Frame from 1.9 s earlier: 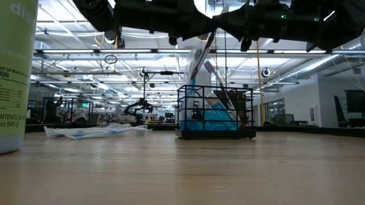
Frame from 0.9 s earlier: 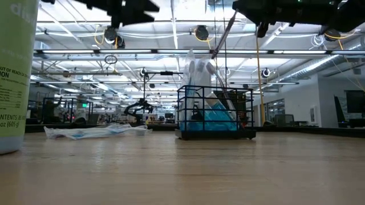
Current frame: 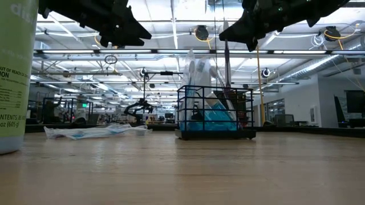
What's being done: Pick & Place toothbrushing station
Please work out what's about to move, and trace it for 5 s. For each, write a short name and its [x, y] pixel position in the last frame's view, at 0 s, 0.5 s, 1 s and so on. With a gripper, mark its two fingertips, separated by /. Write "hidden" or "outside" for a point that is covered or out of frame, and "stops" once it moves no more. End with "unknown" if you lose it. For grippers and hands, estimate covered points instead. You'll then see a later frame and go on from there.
wrapped purple toothbrush: [228, 61] [233, 71] [236, 83] [233, 90] [232, 94] stops
robot's left gripper: [145, 43]/[151, 37] [144, 44]/[151, 38] [145, 44]/[151, 38] [145, 43]/[152, 36] [145, 44]/[152, 37] [145, 44]/[152, 37] [145, 44]/[152, 37] [145, 43]/[152, 36] [145, 44]/[152, 37] [143, 48]/[150, 41] [114, 92]/[125, 88]
robot's right gripper: [220, 41]/[220, 42] [223, 52]/[224, 52] [228, 64]/[228, 65] [228, 73]/[228, 73] [220, 80]/[220, 81] [221, 76]/[222, 80] [226, 62]/[228, 70] [228, 86]/[229, 92] [228, 89]/[231, 95] [237, 90]/[239, 95] [247, 66]/[248, 73]

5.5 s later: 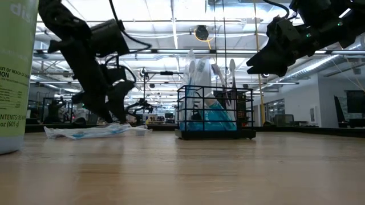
wrapped grey and white toothbrush: [98, 129] [97, 130] [95, 129] [105, 98] [141, 50] [168, 31] [181, 32] [183, 32] [185, 34] stops
robot's left gripper: [113, 122]/[125, 121] [109, 135]/[122, 136] [115, 136]/[116, 136] [139, 99]/[140, 99] [165, 27]/[166, 27] outside [201, 3]/[201, 2] [201, 4]/[202, 4] [201, 5]/[202, 4] [206, 7]/[206, 6] [206, 8]/[206, 8]
robot's right gripper: [246, 69]/[247, 76] [246, 69]/[247, 76] [246, 69]/[247, 76] [246, 69]/[247, 76] [245, 65]/[246, 72] [237, 45]/[235, 54] [215, 18]/[212, 29] [192, 11]/[191, 22] [191, 14]/[190, 24] [192, 19]/[192, 28] [194, 20]/[194, 26]

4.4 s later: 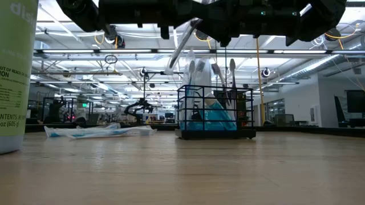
wrapped grey and white toothbrush: [186, 35] [186, 35] [194, 36] [204, 36] [215, 40] [229, 58] [240, 75] [237, 87] stops
robot's left gripper: [206, 7]/[206, 7] [206, 8]/[206, 7] [206, 10]/[206, 10] [205, 11]/[207, 3] [189, 15]/[193, 5] [185, 32]/[190, 25] [185, 33]/[191, 26] [185, 35]/[191, 28] [185, 36]/[190, 28] [184, 38]/[190, 30] [174, 60]/[179, 54]
robot's right gripper: [191, 18]/[191, 27] [193, 21]/[193, 29] [194, 23]/[194, 24] [195, 26]/[195, 26] [224, 24]/[223, 25] [245, 42]/[245, 43] [236, 68]/[236, 69] [233, 82]/[233, 83] [233, 82]/[233, 83] [234, 63]/[234, 71] [237, 31]/[236, 43]

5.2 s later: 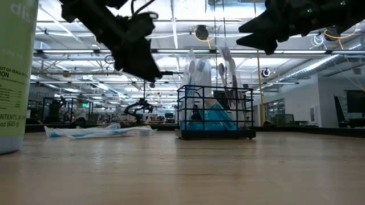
wrapped purple toothbrush: [120, 130] [120, 130] [119, 130] [119, 130] [118, 128] [117, 116] [116, 103] [138, 57] [170, 17] [188, 21] [192, 23]
wrapped blue toothbrush: [111, 133] [110, 132] [106, 132] [114, 133] [115, 133] [119, 134] [123, 135] stops
robot's left gripper: [156, 80]/[162, 76] [128, 111]/[137, 112] [119, 132]/[129, 135] [127, 115]/[137, 115] [111, 128]/[121, 131] [110, 137]/[116, 139] [115, 120]/[116, 120] [142, 55]/[142, 55] [182, 3]/[182, 3] [197, 17]/[197, 16] [197, 20]/[197, 19]
robot's right gripper: [238, 35]/[237, 46] [239, 36]/[237, 47] [239, 38]/[237, 48] [239, 39]/[238, 49] [240, 40]/[238, 50] [240, 40]/[238, 50] [240, 40]/[238, 50] [240, 42]/[238, 51] [227, 28]/[226, 38] outside/[214, 13] outside/[203, 11]

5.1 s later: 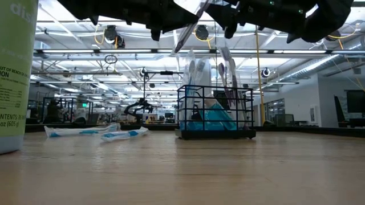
wrapped purple toothbrush: [192, 23] [191, 25] [193, 27] [208, 26] [232, 29] [240, 46] [238, 68] [234, 82] stops
robot's left gripper: [197, 21]/[197, 20] [196, 24]/[197, 24] [196, 25]/[197, 23] [174, 12]/[178, 4] [148, 44]/[154, 42] [144, 59]/[150, 56] [145, 58]/[150, 56] [145, 59]/[150, 56] [144, 59]/[150, 57] [143, 61]/[149, 59] [119, 84]/[125, 83]
robot's right gripper: outside/[201, 10] outside/[201, 6] [201, 5]/[201, 5] outside/[213, 0] [240, 5]/[240, 5] [238, 24]/[238, 24] [228, 53]/[228, 54] [221, 75]/[221, 75] [219, 77]/[219, 78] [223, 53]/[223, 60] [238, 9]/[235, 20]

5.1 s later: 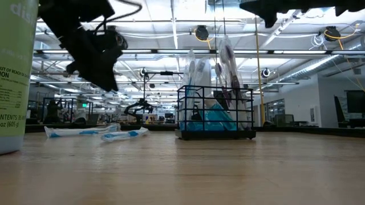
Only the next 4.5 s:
wrapped blue toothbrush: [82, 132] [82, 132] [82, 132] [84, 132] [85, 132] [96, 121] [133, 64] [163, 46] [190, 37] [202, 63]
robot's left gripper: [112, 89]/[119, 89] [85, 114]/[94, 113] [91, 119]/[100, 119] [100, 128]/[109, 127] [100, 136]/[109, 137] [104, 136]/[105, 136] [147, 55]/[147, 55] outside [196, 10]/[196, 9] [207, 42]/[207, 42]
robot's right gripper: [242, 0]/[240, 11] [253, 6]/[250, 14] [268, 4]/[264, 12] [274, 8]/[271, 15] [274, 13]/[272, 20] stops

